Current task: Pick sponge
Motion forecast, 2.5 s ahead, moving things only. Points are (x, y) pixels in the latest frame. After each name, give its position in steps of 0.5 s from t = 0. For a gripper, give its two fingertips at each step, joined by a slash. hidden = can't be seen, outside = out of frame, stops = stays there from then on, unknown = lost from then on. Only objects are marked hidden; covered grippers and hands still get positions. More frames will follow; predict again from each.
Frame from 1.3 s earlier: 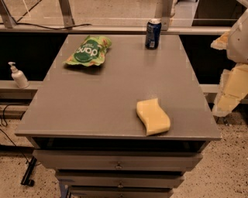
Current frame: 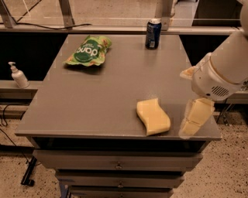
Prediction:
yellow sponge: (153, 116) (153, 116) (152, 116) (152, 114) (151, 108) (151, 102)
robot gripper: (181, 75)/(184, 136) (172, 86)/(174, 136) (164, 97)/(164, 135) (157, 107)/(157, 132) (156, 104)/(156, 124) (157, 98)/(157, 118)

